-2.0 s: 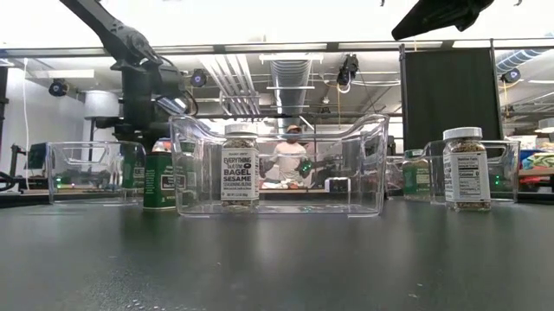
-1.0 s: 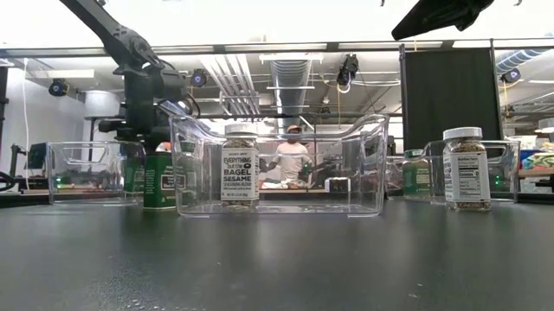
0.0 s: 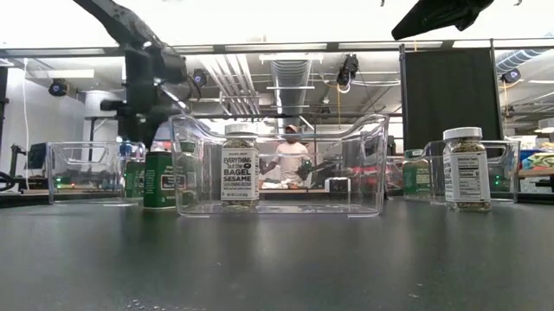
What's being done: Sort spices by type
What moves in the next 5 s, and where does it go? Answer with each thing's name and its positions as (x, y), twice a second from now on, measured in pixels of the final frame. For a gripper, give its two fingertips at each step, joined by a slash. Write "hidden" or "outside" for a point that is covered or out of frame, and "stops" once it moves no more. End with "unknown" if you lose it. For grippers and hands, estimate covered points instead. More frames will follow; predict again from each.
left gripper: (148, 149)/(143, 145) (179, 99)/(170, 101) (179, 38)/(171, 48) (143, 23)/(138, 31) outside outside outside outside outside outside outside
right gripper: (392, 33)/(396, 40) (384, 18)/(388, 26) outside outside outside outside outside outside outside outside outside

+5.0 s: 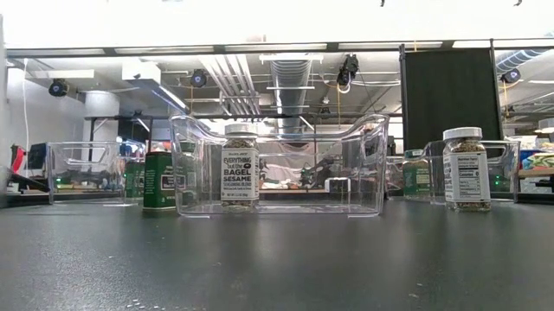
bagel seasoning jar with white lid: (1, 108) (159, 17) (268, 34) (295, 81) (321, 128) (328, 154) (331, 162) (338, 167) stops
left gripper: outside outside outside outside (323, 105)/(333, 109) (325, 122)/(335, 125) (328, 130)/(339, 132) (332, 134)/(344, 134) (329, 135)/(343, 134) (324, 135)/(339, 133) outside

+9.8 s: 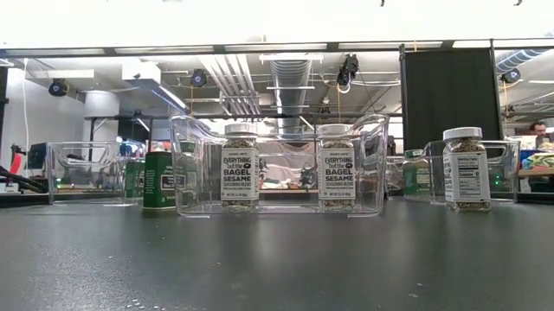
glass spice jar with green label: hidden hidden (466, 42) (433, 77) (408, 108) (427, 124) (445, 144) (439, 162) (435, 170) (433, 172) (431, 173)
right gripper: outside outside outside outside (398, 90)/(419, 89) (417, 107)/(434, 104) (433, 125)/(448, 121) (427, 139)/(443, 137) (419, 139)/(434, 139) (410, 131)/(423, 131) (400, 123)/(412, 123)

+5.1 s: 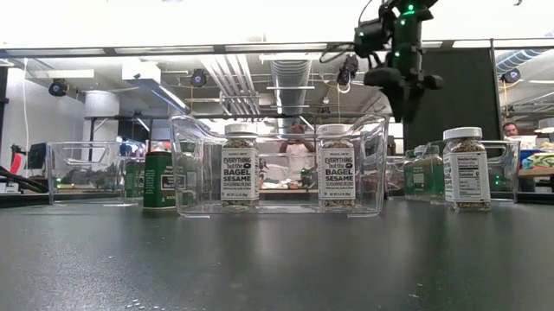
right gripper: (398, 122)/(409, 122) (414, 139)/(418, 138) (428, 147)/(433, 145) (433, 149)/(438, 148) (437, 151)/(442, 149) (441, 152)/(446, 150) (443, 151)/(448, 149) (436, 146)/(441, 144) (435, 146)/(439, 144) (418, 151)/(422, 149) (416, 151)/(421, 149)

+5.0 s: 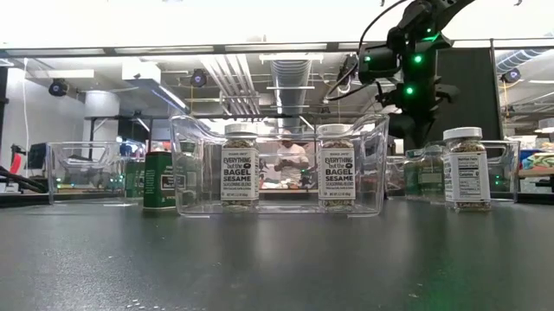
right gripper: (416, 151)/(421, 149) (422, 151)/(426, 149) (438, 141)/(443, 139) (454, 130)/(459, 128) (462, 127)/(467, 126) (457, 136)/(461, 135) (451, 146)/(456, 144) (444, 148)/(449, 146) (436, 146)/(441, 144) (428, 143)/(433, 141) (425, 142)/(430, 140)

